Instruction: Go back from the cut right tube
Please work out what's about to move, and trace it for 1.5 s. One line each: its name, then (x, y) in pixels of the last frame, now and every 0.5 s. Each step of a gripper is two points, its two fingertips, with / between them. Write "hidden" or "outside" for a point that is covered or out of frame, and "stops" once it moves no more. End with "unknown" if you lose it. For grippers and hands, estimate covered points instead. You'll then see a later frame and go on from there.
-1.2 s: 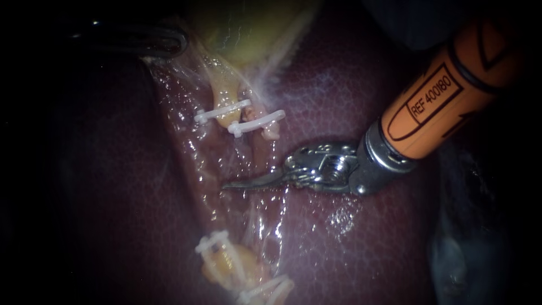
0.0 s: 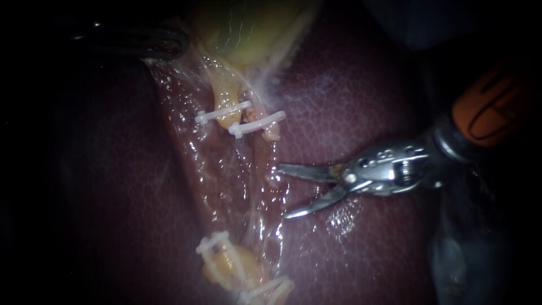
yellow-green gallbladder: (247, 41) (250, 42) (254, 47) (257, 49)
left gripper: (187, 40)/(185, 48) (193, 45)/(190, 54) (211, 61)/(207, 71) (225, 73)/(221, 84)
right gripper: (276, 169)/(285, 217) (324, 152)/(321, 205) (334, 149)/(331, 202) (335, 149)/(333, 202)

